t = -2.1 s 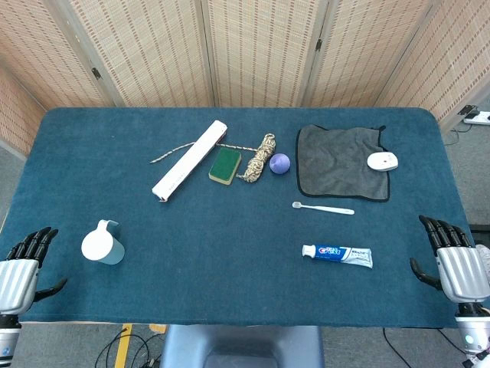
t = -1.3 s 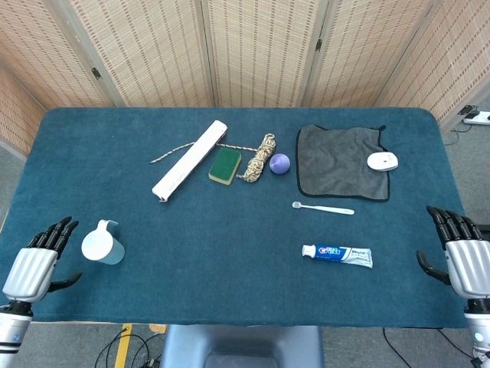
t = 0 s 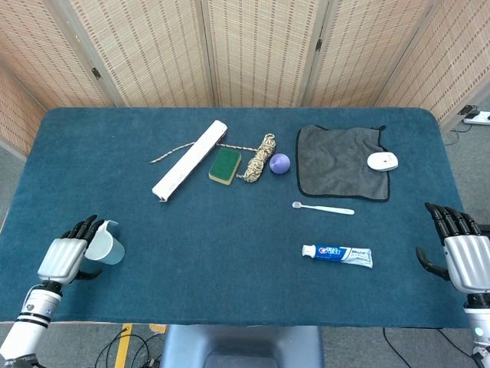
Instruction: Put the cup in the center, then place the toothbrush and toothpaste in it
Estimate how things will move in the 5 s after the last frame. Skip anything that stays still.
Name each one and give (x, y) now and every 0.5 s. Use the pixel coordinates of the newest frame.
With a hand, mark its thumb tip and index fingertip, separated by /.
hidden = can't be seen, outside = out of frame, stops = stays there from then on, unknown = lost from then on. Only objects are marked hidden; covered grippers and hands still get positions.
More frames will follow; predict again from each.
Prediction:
white cup with handle: (103, 245) (103, 245) (105, 245) (114, 239) (168, 234) (217, 240) (238, 235) (242, 230) stops
left robot hand: (103, 270)/(104, 220) (111, 264)/(111, 215) (113, 261)/(113, 229) (121, 255)/(122, 225) (170, 251)/(178, 220) (218, 256)/(233, 227) (237, 252)/(253, 223) (243, 247)/(260, 213) (234, 244)/(254, 198) (177, 223)/(180, 172) (111, 229)/(104, 181)
right robot hand: (417, 247)/(425, 202) (420, 248)/(429, 204) (421, 248)/(430, 205) (420, 248)/(430, 203) (423, 247)/(433, 203) (429, 251)/(440, 206) (435, 251)/(447, 207) (438, 251)/(452, 207) (435, 251)/(448, 205) (407, 246)/(412, 202) (372, 236)/(369, 198)

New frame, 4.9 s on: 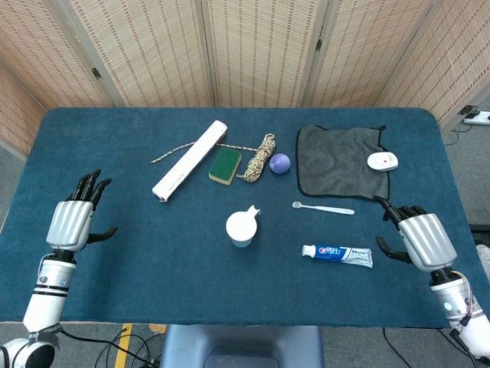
white toothbrush: (323, 209) (323, 209) (323, 209) (323, 209) (323, 209) (323, 209) (315, 207) (285, 199) (243, 195) (224, 199) (224, 209)
left robot hand: (116, 228)/(110, 179) (86, 236)/(74, 188) (78, 241)/(63, 193) (75, 244)/(58, 197) (73, 245)/(56, 199) (72, 246)/(54, 200) (72, 247)/(56, 200) (70, 247)/(52, 201) (62, 251)/(43, 204) (55, 255)/(35, 208) (54, 257)/(33, 211)
right robot hand: (377, 238)/(374, 197) (341, 222)/(338, 199) (323, 207)/(323, 191) (315, 211)/(316, 197) (318, 212)/(320, 200) (317, 212)/(319, 200) (310, 208)/(312, 196) (280, 200)/(285, 189) (239, 198)/(243, 186) (221, 203)/(225, 192) (221, 212)/(224, 203)

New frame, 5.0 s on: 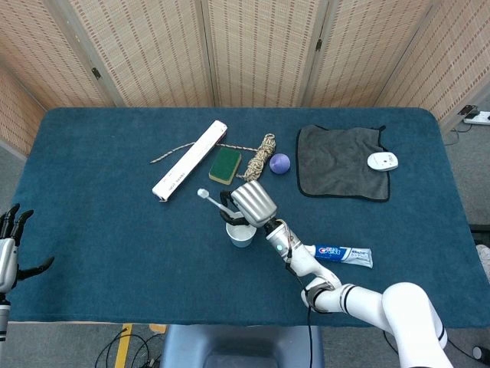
white toothbrush: (224, 209) (230, 221) stops
blue and white toothpaste tube: (338, 255) (338, 255) (338, 255) (338, 255) (337, 254) (325, 249) (281, 237) (283, 236) (301, 235) (308, 235) (308, 235)
left robot hand: (54, 257)/(33, 211) (55, 258)/(34, 210) (65, 254)/(47, 205) (68, 254)/(51, 205) (66, 254)/(49, 206) (64, 254)/(46, 206) (62, 254)/(43, 205) (61, 256)/(42, 207) (67, 255)/(50, 206) (72, 253)/(56, 204) (69, 255)/(52, 206)
right robot hand: (221, 212)/(224, 203) (227, 218)/(216, 182) (293, 228)/(286, 198) (314, 255)/(307, 227) (319, 262)/(314, 239) (310, 255)/(306, 234) (281, 240)/(281, 219) (290, 239)/(290, 220) (321, 245)/(321, 210) (334, 247)/(331, 207) (303, 248)/(296, 220)

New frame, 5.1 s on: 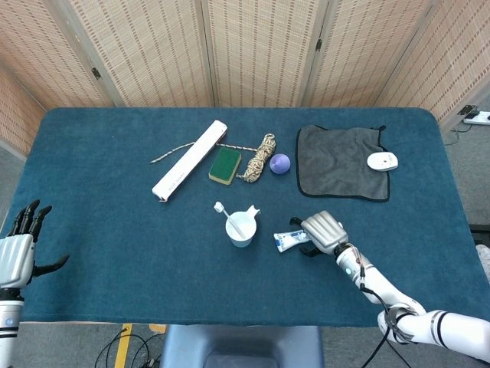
blue and white toothpaste tube: (308, 235) (309, 236) (311, 238) (306, 227) (286, 213) (255, 207) (238, 213) (240, 221) (243, 224) (247, 222) (247, 222)
left robot hand: (69, 255)/(51, 206) (67, 257)/(49, 209) (67, 258)/(50, 209) (66, 256)/(47, 207) (65, 254)/(45, 205) (62, 255)/(43, 205) (60, 257)/(41, 207) (64, 257)/(45, 208) (66, 256)/(48, 206) (69, 254)/(51, 205) (72, 255)/(55, 206)
right robot hand: (299, 248)/(291, 222) (296, 248)/(288, 226) (294, 245)/(290, 227) (298, 233)/(297, 213) (292, 220)/(293, 195) (261, 214)/(260, 189) (241, 219)/(237, 196) (244, 227)/(239, 204) (247, 232)/(240, 202) (272, 222)/(262, 185) (336, 216)/(330, 188)

